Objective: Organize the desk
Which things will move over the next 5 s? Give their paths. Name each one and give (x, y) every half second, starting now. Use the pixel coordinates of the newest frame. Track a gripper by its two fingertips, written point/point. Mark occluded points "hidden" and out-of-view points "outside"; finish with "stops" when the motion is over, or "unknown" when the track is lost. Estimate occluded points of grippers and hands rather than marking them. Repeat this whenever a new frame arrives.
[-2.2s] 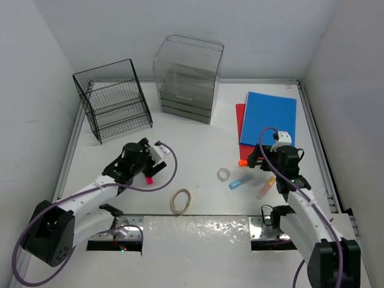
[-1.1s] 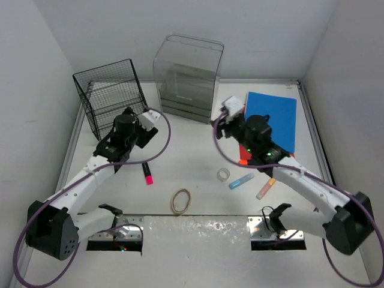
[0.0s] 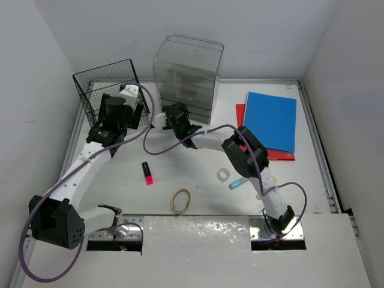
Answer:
smoky plastic drawer: (188, 96) (188, 96) (188, 97) (188, 103) (188, 110) (188, 116) stops
robot's left gripper: (109, 110)/(130, 115) (109, 109)/(130, 115) (107, 108)/(128, 114) (107, 108)/(128, 114) (107, 109)/(128, 114) (107, 109)/(128, 115) (109, 110)/(130, 116) (121, 114)/(140, 122) (141, 144)/(144, 161) (153, 158)/(147, 173) (151, 168)/(143, 178)
robot's right gripper: (179, 112)/(180, 103) (180, 111)/(179, 102) (179, 105)/(179, 102) (181, 108)/(181, 108) (181, 124)/(181, 124) (178, 137)/(179, 130) (175, 147)/(181, 128) (230, 131)/(248, 123) (231, 137)/(248, 132) (230, 141)/(246, 136) (229, 141)/(245, 136)

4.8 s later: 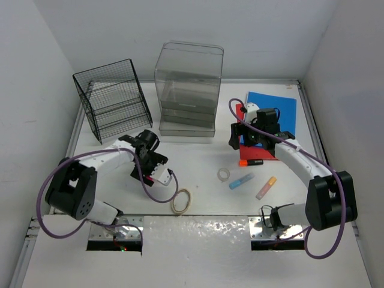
pink and black highlighter: (147, 173) hidden hidden hidden (184, 128) stops
orange and black highlighter: (251, 163) (251, 163) (251, 163) (251, 163) (251, 163) (251, 163) (250, 164) (249, 166) hidden hidden (184, 121)
robot's left gripper: (153, 164)/(144, 177) (148, 171)/(147, 172) (173, 133)/(173, 137) (184, 123)/(185, 127) (180, 106)/(185, 124) (164, 106)/(175, 125) (158, 111)/(169, 129) (158, 111)/(168, 129) (132, 109)/(148, 123) (124, 111)/(142, 123) (124, 111)/(142, 123)
robot's right gripper: (230, 142)/(246, 137) (229, 141)/(245, 136) (233, 138)/(251, 134) (236, 139)/(254, 135) (240, 148)/(258, 145) (243, 160)/(256, 150) (247, 167)/(250, 159) (245, 167)/(246, 164) (204, 134)/(205, 130) (181, 122)/(181, 114) (189, 122)/(197, 101)

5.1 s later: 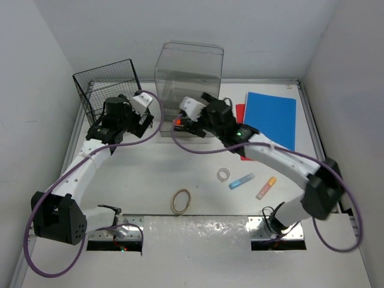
pastel orange highlighter: (266, 188) (266, 188) (266, 188) (266, 187) hidden (216, 136) hidden (191, 124) stops
robot's left gripper: (125, 112)/(143, 124) (131, 113)/(147, 126) (133, 117)/(149, 129) stops
robot's right gripper: (196, 121)/(208, 102) (252, 166)/(273, 171) (266, 188)/(279, 199) (260, 184)/(266, 189) (266, 166)/(268, 168) (199, 131)/(201, 128) (191, 120)/(190, 108) (201, 123)/(209, 101) (238, 183)/(237, 163) (237, 183)/(236, 175) (225, 167)/(225, 165)

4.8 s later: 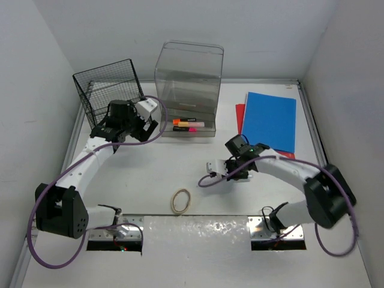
pink and black highlighter: (184, 128) (184, 128) (184, 128) hidden (184, 128) (184, 121) (185, 112) stops
orange and black highlighter: (184, 121) (184, 121) hidden (184, 120) (184, 120) (184, 112) (187, 102) stops
pastel orange highlighter: (191, 124) (191, 124) hidden hidden (191, 125) (189, 118) (190, 107) stops
light blue highlighter: (239, 178) hidden hidden (188, 113) (188, 113) (192, 103) (195, 94) stops
smoky plastic drawer: (188, 117) (188, 117) (188, 117) (188, 117) (188, 117) (188, 108) (190, 101) stops
robot's left gripper: (134, 119)/(149, 132) (129, 117)/(145, 129) (126, 116)/(143, 127) (126, 116)/(143, 127) (127, 116)/(143, 128) (127, 116)/(143, 128) (127, 117)/(144, 128) (128, 119)/(144, 130) stops
robot's right gripper: (235, 177)/(234, 176) (194, 119)/(194, 117) (185, 114)/(185, 100) (187, 118)/(189, 114) (183, 149)/(183, 149) (181, 124)/(181, 124) (183, 112)/(183, 112) (183, 123)/(185, 117) (191, 127)/(194, 116) (190, 122)/(190, 114) (191, 117)/(191, 117)

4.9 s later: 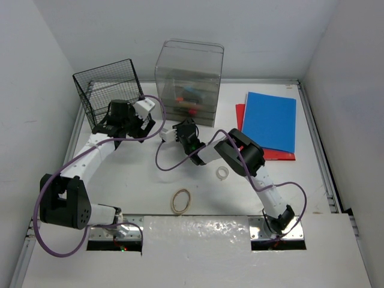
large beige tape roll: (181, 201) (181, 201) (181, 201) (181, 201) (181, 201) (184, 200) (188, 164) (185, 133) (180, 135) stops
smoky plastic drawer: (190, 107) (189, 116) (187, 126) (185, 131) stops
robot's right gripper: (191, 118)/(191, 117) (190, 123)/(190, 123) (185, 144)/(185, 144) (179, 150)/(184, 133) (179, 191)/(180, 170) (184, 190)/(184, 188) (185, 153)/(185, 153) (194, 127)/(194, 127) (183, 127)/(195, 126) (214, 140)/(217, 139) (221, 170)/(229, 167)

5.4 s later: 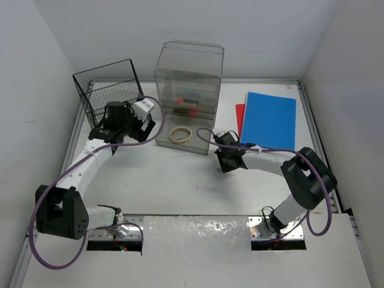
pink and black highlighter: (185, 111) (185, 111) (185, 111) (185, 111) (185, 111) (185, 109) (184, 103) (184, 99) stops
orange and black highlighter: (187, 101) (187, 101) (187, 101) (187, 101) (187, 101) (187, 99) (187, 93) (186, 89) stops
pastel orange highlighter: (190, 106) (190, 106) (190, 106) (190, 106) (190, 106) (190, 104) (189, 97) (188, 93) stops
light blue highlighter: (195, 93) (195, 93) (195, 93) (195, 93) (195, 93) (195, 91) (194, 85) (193, 82) stops
large beige tape roll: (180, 135) (180, 135) (180, 135) (180, 135) (180, 135) (181, 131) (183, 120) (184, 114) (184, 108) (185, 103) hidden
small clear tape roll: hidden hidden hidden (203, 141) (203, 142) (203, 136) (205, 122) (204, 117) (203, 111) (203, 105) hidden
clear plastic drawer organizer: (189, 85) (189, 85) (189, 85) (189, 85) (189, 85) (189, 83) (188, 77) (188, 73) stops
smoky plastic drawer: (190, 101) (190, 101) (190, 101) (190, 101) (190, 101) (190, 99) (189, 93) (189, 89) stops
smoky plastic drawer: (185, 131) (185, 131) (185, 131) (185, 131) (185, 131) (186, 126) (188, 113) (188, 108) (188, 101) (189, 97) (189, 97)
robot's left gripper: (132, 120)/(148, 131) (132, 120)/(148, 132) (132, 120)/(147, 132) (132, 120)/(147, 132) (128, 118)/(145, 130) stops
robot's right gripper: (225, 169)/(225, 169) (208, 127)/(208, 127) (201, 133)/(205, 130) (193, 134)/(195, 131) (183, 163)/(183, 163) (194, 143)/(194, 143) (193, 130)/(193, 130) (183, 122)/(183, 122) (184, 116)/(184, 116) (190, 110)/(190, 110) (202, 108)/(216, 98)

